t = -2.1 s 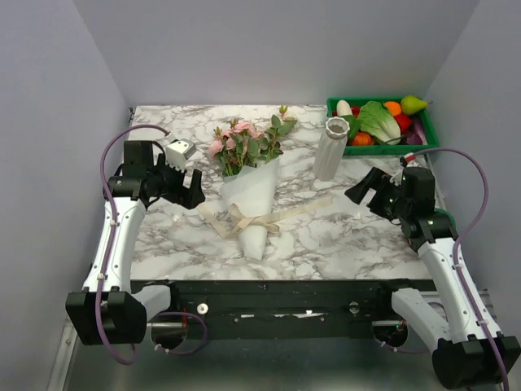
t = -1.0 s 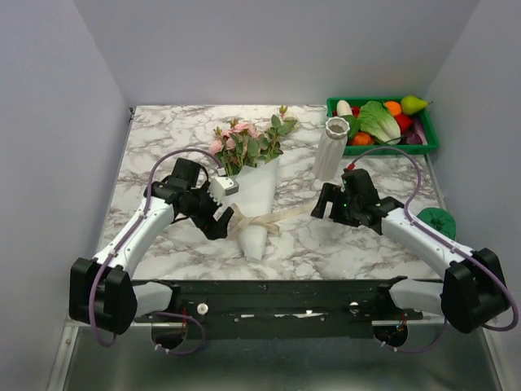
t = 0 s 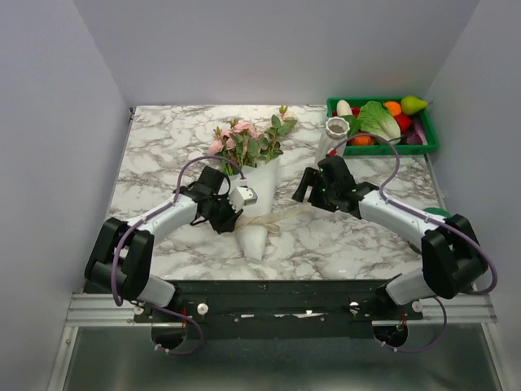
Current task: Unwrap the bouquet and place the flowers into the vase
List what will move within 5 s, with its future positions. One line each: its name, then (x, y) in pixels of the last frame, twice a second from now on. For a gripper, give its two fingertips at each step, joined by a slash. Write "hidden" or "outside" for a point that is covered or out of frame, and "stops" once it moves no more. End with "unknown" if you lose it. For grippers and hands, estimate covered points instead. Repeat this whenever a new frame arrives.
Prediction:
robot's left gripper: (233, 229)/(233, 230) (222, 222)/(222, 222) (219, 223)/(219, 223) (218, 222)/(218, 222) (215, 222)/(215, 222) (172, 194)/(172, 194) (161, 182)/(184, 196) (222, 177)/(233, 192) (229, 175)/(237, 189) (229, 180)/(238, 192) (232, 189)/(235, 193)
robot's right gripper: (294, 197)/(314, 204) (273, 195)/(293, 202) (264, 209)/(281, 216) (273, 217)/(275, 218) (287, 208)/(287, 208) (340, 193)/(340, 193) (349, 188)/(370, 204) (350, 184)/(369, 195) (348, 184)/(363, 191) (345, 183)/(358, 190) (348, 186)/(350, 187)

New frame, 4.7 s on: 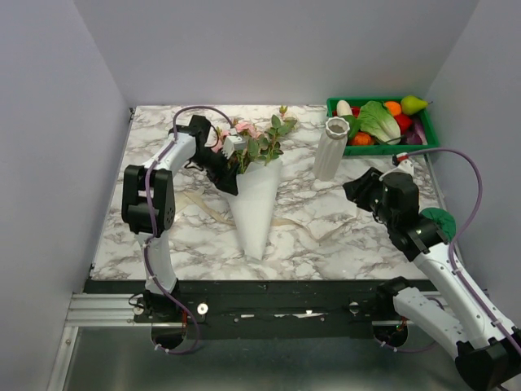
translucent white wrapping paper: (254, 201) (255, 202) (249, 199) (247, 204) (245, 208) (243, 210) (246, 214) (252, 213) (260, 213) (270, 221) (274, 225)
robot's left gripper: (230, 183)/(238, 194) (232, 189)/(233, 191) (237, 173)/(237, 173) (235, 177)/(246, 195) (200, 191)/(214, 201) (210, 206)/(216, 215) (219, 209)/(220, 213) (256, 209)/(256, 209) (308, 214)/(308, 217) (304, 190)/(311, 208) (253, 173)/(269, 188)
robot's right gripper: (346, 184)/(356, 188) (347, 186)/(349, 187) (347, 185)/(349, 186) (345, 183)/(354, 187) (345, 183)/(355, 188) (345, 184)/(354, 188) (345, 184)/(353, 188) (350, 180)/(359, 183) (372, 176)/(384, 182) (384, 173)/(400, 182) (385, 171)/(402, 179)

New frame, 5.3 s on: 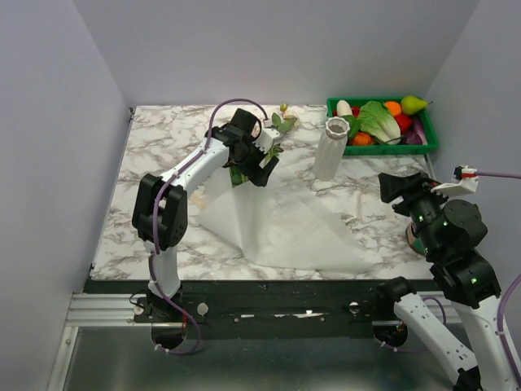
translucent white wrapping paper: (274, 225) (274, 225) (275, 230) (276, 235) (277, 240) (262, 256) (250, 266) stops
robot's left gripper: (249, 169)/(265, 185) (247, 188)/(254, 194) (252, 193)/(252, 193) (260, 224)/(260, 227) (249, 251)/(243, 277) (247, 211)/(244, 249) (221, 180)/(239, 199) (195, 180)/(218, 187) (185, 190)/(208, 196) (179, 188)/(204, 193) (179, 189)/(203, 194)
robot's right gripper: (382, 173)/(399, 180) (380, 174)/(396, 180) (374, 176)/(390, 183) (372, 175)/(388, 181) (369, 174)/(385, 180) (361, 177)/(378, 182) (340, 177)/(355, 181) (278, 160)/(293, 159) (241, 174)/(253, 171) (241, 187)/(250, 184) (242, 191)/(248, 189)

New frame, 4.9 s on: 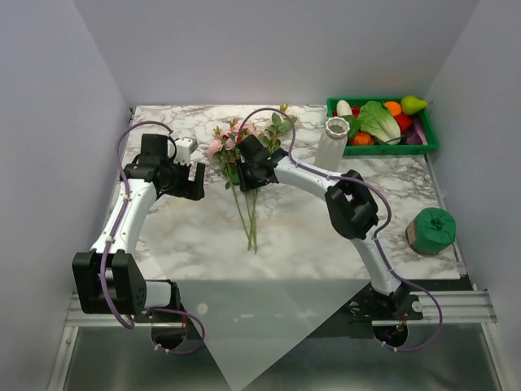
large pink rose stem: (244, 158) (254, 113) (265, 65) (349, 32) (373, 23) (362, 38) (358, 77) (369, 102) (367, 109) stops
robot's right gripper: (242, 190)/(249, 188) (243, 186)/(243, 186) (252, 116)/(252, 116) (352, 58)/(352, 58) (364, 46)/(364, 46) (348, 73)/(348, 73) (335, 100)/(352, 102) (306, 140)/(323, 139) (257, 172)/(275, 168) (241, 174)/(257, 169) (248, 185)/(262, 180)

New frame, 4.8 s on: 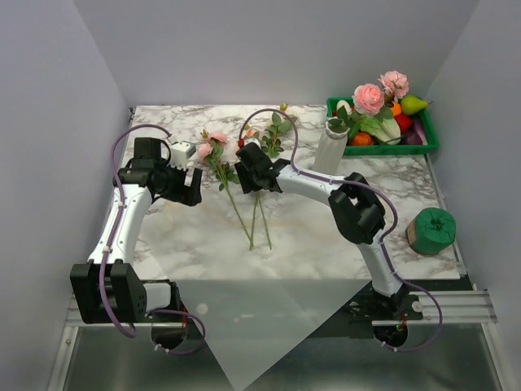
peach rose stem: (253, 166) (253, 166) (247, 167) (243, 122) (282, 53) (337, 25) (351, 29) (342, 68) (344, 86) stops
robot's right gripper: (247, 186)/(261, 181) (247, 180)/(257, 176) (249, 181)/(250, 180) (245, 152)/(245, 152) (337, 33)/(337, 33) (358, 29)/(358, 29) (352, 37)/(352, 37) (334, 64)/(345, 64) (346, 82)/(364, 84) (267, 143)/(286, 138) (253, 159)/(274, 157)

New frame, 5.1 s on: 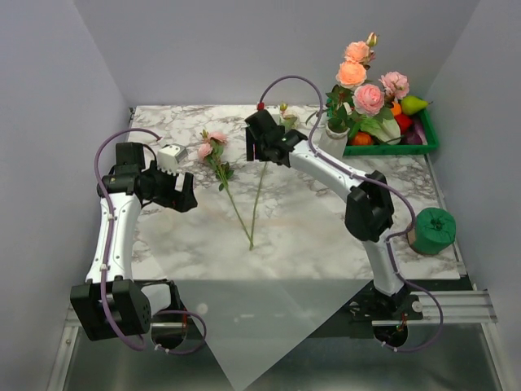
white rose stem: (269, 152) (269, 152) (269, 152) (270, 152) (270, 155) (274, 91) (325, 13) (346, 17) (351, 32) (329, 56) (314, 62)
robot's right gripper: (252, 156)/(272, 155) (253, 171)/(270, 171) (255, 175)/(269, 175) (259, 178)/(266, 178) (264, 178)/(264, 178) (264, 136)/(264, 136) (330, 23)/(330, 23) (348, 37)/(348, 37) (342, 61)/(342, 61) (318, 84)/(342, 83) (259, 138)/(281, 130)

